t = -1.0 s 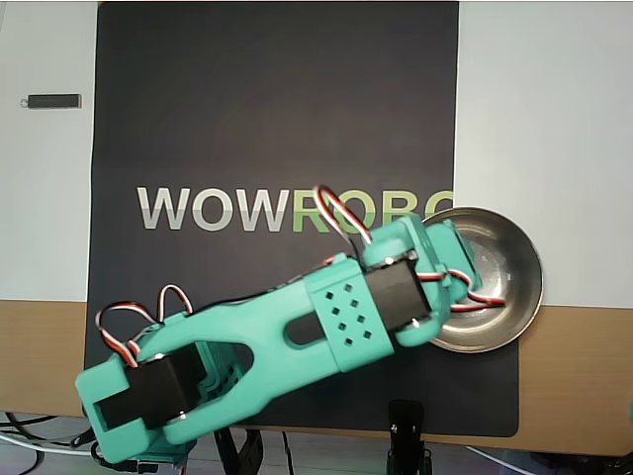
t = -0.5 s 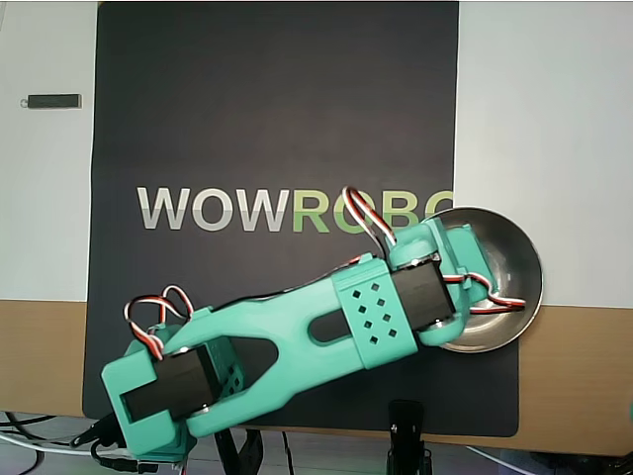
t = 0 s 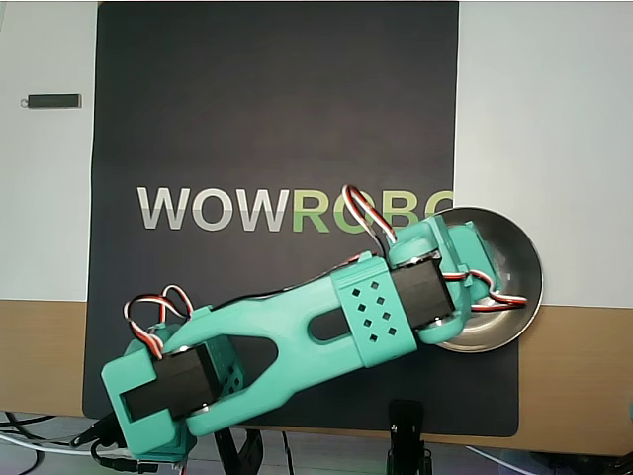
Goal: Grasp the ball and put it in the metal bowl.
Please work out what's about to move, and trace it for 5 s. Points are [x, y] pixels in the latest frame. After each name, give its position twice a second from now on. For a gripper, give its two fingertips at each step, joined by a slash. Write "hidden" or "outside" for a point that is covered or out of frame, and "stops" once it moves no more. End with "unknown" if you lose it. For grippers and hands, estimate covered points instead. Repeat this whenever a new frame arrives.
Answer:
teal robot gripper: [462, 275]/[440, 283] [464, 274]/[440, 283] [472, 271]/[440, 283] [472, 271]/[440, 283] [470, 268]/[438, 280] [454, 248]/[424, 262] [383, 190]/[357, 210] [290, 126]/[270, 151] [205, 91]/[194, 121] [160, 94]/[153, 124] [157, 109]/[152, 135]

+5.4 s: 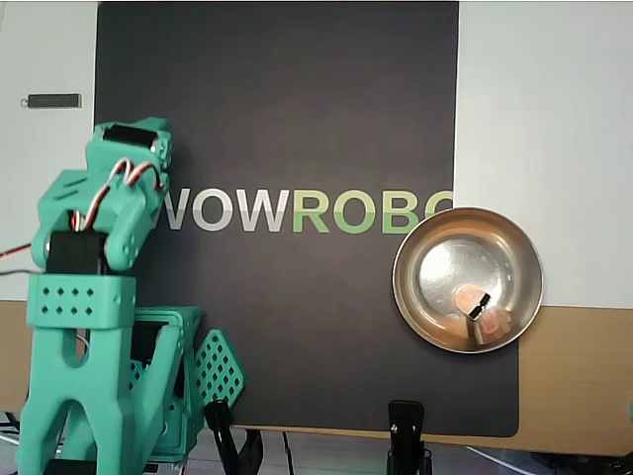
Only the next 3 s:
teal robot gripper: [155, 121]/[150, 144] [162, 127]/[157, 154] [166, 127]/[162, 159] [172, 133]/[170, 159] [183, 151]/[182, 161] stops

